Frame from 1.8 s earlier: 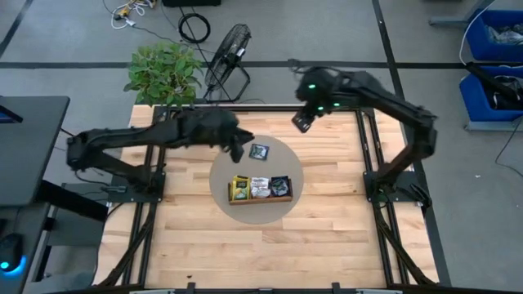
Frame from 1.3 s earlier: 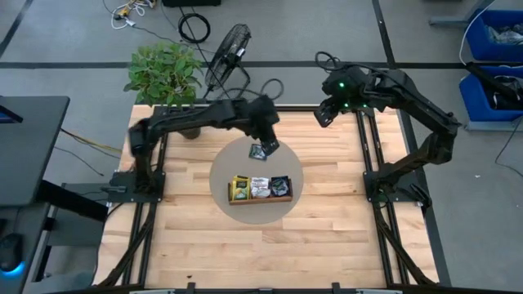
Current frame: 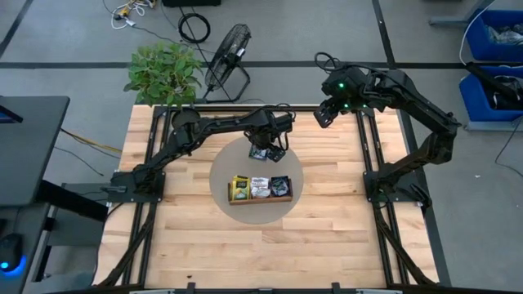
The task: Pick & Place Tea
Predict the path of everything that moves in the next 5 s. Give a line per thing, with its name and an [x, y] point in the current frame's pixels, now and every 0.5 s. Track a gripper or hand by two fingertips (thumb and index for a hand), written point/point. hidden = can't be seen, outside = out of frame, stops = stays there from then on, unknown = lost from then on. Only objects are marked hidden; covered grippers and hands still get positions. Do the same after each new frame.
robot's left gripper: [259, 147]/[270, 156] [259, 150]/[269, 159] [261, 151]/[267, 157] [263, 153]/[265, 155] [263, 149]/[265, 151] [269, 131]/[270, 132] [276, 112]/[277, 115] [281, 120]/[281, 123] stops
robot's right gripper: [319, 109]/[327, 103] [318, 109]/[326, 103] [318, 109]/[326, 102] [318, 109]/[326, 102] [318, 109]/[326, 102] [320, 105]/[328, 98] [318, 101]/[324, 94] [294, 103]/[299, 100] [281, 107]/[288, 103] [278, 110]/[283, 107] [280, 108]/[280, 107]

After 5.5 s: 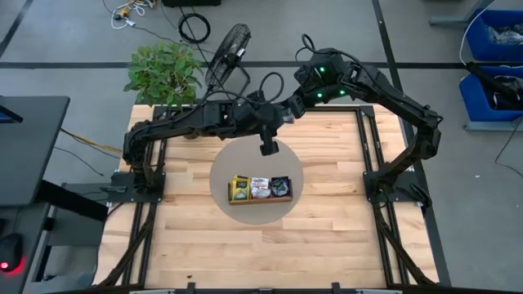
dark tea packet: [286, 115] [302, 104] [305, 111] [309, 119] [287, 127] [273, 133] [271, 136] [270, 139] stops
robot's left gripper: [280, 119]/[282, 126] [273, 117]/[277, 129] [272, 105]/[279, 117] [268, 116]/[274, 127] [260, 115]/[261, 125] [262, 121]/[262, 132] [262, 123]/[262, 130] [263, 129]/[263, 129] [264, 137]/[264, 137] stops
robot's right gripper: [283, 103]/[283, 103] [298, 96]/[298, 96] [313, 95]/[313, 95] [308, 111]/[308, 111] [287, 117]/[287, 117] [273, 123]/[273, 123] [271, 124]/[271, 124] [273, 125]/[273, 122] [284, 132]/[284, 123] [272, 137]/[271, 128] [270, 138]/[270, 132]

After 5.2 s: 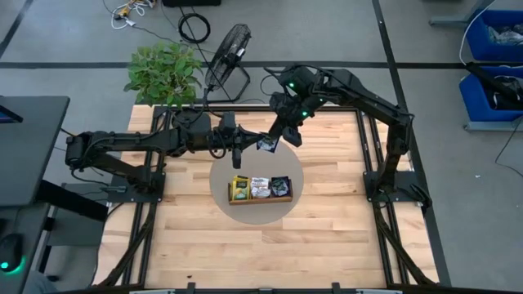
dark tea packet: [268, 142] [271, 141] [275, 149] [280, 169] [280, 180] [280, 186] stops
robot's left gripper: [263, 136]/[263, 137] [263, 136]/[263, 136] [260, 139]/[261, 144] [249, 129]/[251, 134] [239, 127]/[241, 132] stops
robot's right gripper: [270, 137]/[270, 134] [270, 138]/[270, 138] [285, 137]/[285, 137] [280, 166]/[280, 166] [278, 175]/[278, 175] [281, 182]/[281, 182] [281, 184]/[281, 184] [283, 184]/[283, 184] [282, 186]/[281, 182] [282, 177]/[282, 170] [286, 186]/[286, 182]

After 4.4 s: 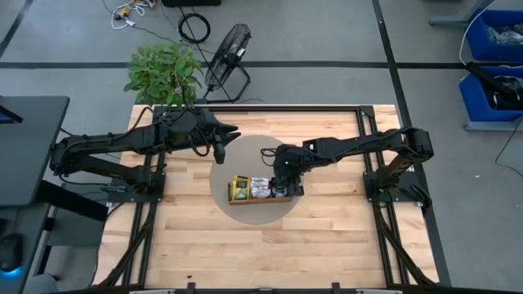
human hand: outside outside outside outside outside outside outside [0, 260]/[15, 247] [0, 261]/[2, 247] stops
robot's left gripper: [238, 128]/[241, 133] [238, 128]/[241, 133] [238, 128]/[241, 133] [224, 120]/[227, 125] [218, 140]/[218, 140] [212, 151]/[212, 151] [197, 148]/[197, 148] [195, 149]/[195, 149] [198, 152]/[198, 152] [200, 155]/[200, 155] [203, 158]/[203, 158]
robot's right gripper: [281, 181]/[280, 174] [285, 184]/[285, 179] [285, 181]/[284, 176] [304, 166]/[305, 162] [322, 157]/[322, 157] [322, 157]/[322, 157] [321, 158]/[321, 158] [315, 158]/[315, 158] [315, 158]/[315, 158] [314, 159]/[314, 159] [323, 162]/[323, 161]

